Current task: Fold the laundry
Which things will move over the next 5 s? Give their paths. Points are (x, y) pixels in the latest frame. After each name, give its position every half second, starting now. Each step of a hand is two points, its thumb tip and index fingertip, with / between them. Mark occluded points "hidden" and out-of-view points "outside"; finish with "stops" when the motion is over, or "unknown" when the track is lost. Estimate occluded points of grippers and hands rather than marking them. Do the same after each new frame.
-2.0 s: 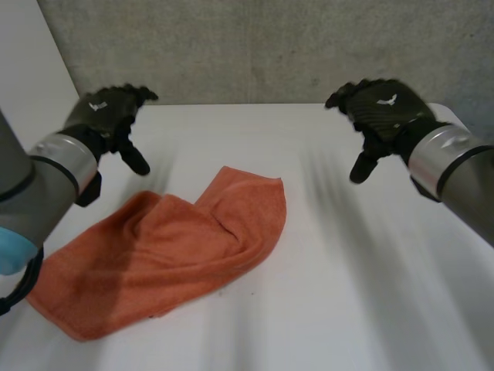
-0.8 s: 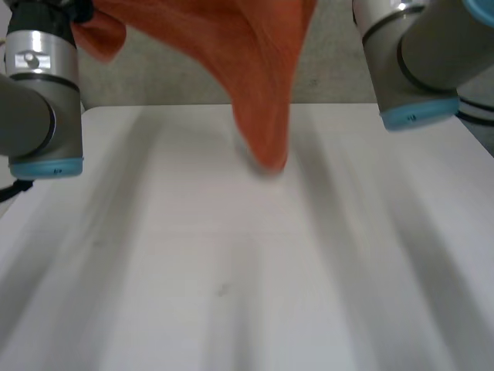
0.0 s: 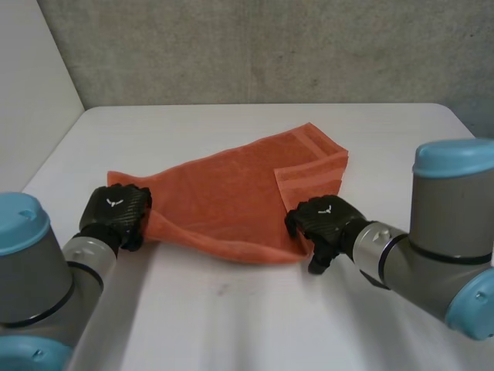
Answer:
orange towel: (238, 201) (225, 213) (222, 216) (222, 216) (222, 216) (221, 216) (221, 215) (232, 211) (261, 193) (256, 155) (247, 131)
left robot hand: (140, 233)/(147, 207) (130, 231)/(141, 204) (132, 228)/(145, 182) (137, 266)/(158, 189) (138, 270)/(159, 193) (138, 270)/(159, 193) (137, 269)/(157, 192) (150, 277)/(178, 224) (114, 202)/(130, 174) (103, 125)/(114, 98) (104, 130)/(111, 107)
right robot hand: (314, 270)/(292, 234) (310, 206)/(267, 164) (305, 215)/(268, 190) (299, 216)/(272, 200) (297, 215)/(275, 203) (299, 212)/(277, 200) (301, 203)/(283, 193) (368, 205)/(349, 178) (431, 190)/(413, 161) (423, 108)/(407, 82) (401, 127)/(388, 101)

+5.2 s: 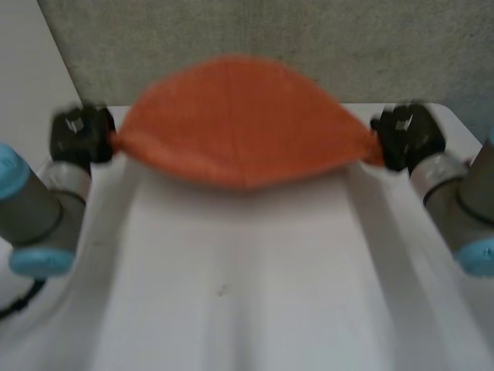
orange towel: (242, 125) (238, 205) (238, 206) (239, 205) (248, 204) (261, 209) (255, 204) (256, 206) (258, 208) (266, 217) (274, 227)
left robot hand: (107, 155)/(113, 134) (93, 267)/(107, 206) (111, 222)/(126, 183) (110, 241)/(123, 212) (95, 228)/(106, 206) (90, 224)/(99, 204) (84, 213)/(92, 192) (85, 218)/(93, 197) (85, 223)/(93, 201) (83, 242)/(93, 221) (81, 261)/(92, 241)
right robot hand: (388, 162)/(377, 134) (378, 237)/(359, 203) (373, 245)/(355, 213) (373, 248)/(355, 216) (381, 250)/(363, 218) (402, 257)/(380, 215) (400, 280)/(375, 236) (390, 274)/(372, 239) (396, 267)/(382, 241) (429, 269)/(412, 243) (461, 271)/(443, 246)

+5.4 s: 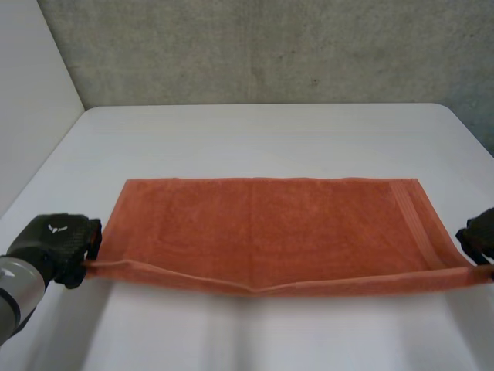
orange towel: (280, 235) (280, 226) (279, 218) (279, 214) (279, 214) (354, 222) (297, 214) (280, 223) (268, 223) (255, 223) (245, 223)
left robot hand: (79, 276)/(92, 257) (103, 240)/(117, 200) (126, 204)/(143, 143) (135, 206)/(151, 136) (134, 233)/(147, 160) (134, 239)/(147, 165) (131, 224)/(143, 148) (188, 208)/(209, 131) (199, 212)/(217, 136) (209, 216)/(226, 141) (217, 219)/(232, 145)
right robot hand: (488, 272)/(467, 248) (457, 236)/(440, 197) (425, 201)/(413, 145) (423, 204)/(414, 157) (440, 234)/(433, 212) outside (258, 202)/(231, 179) (302, 231)/(282, 169) (290, 227)/(272, 165) (278, 223)/(261, 161) (269, 220)/(253, 158)

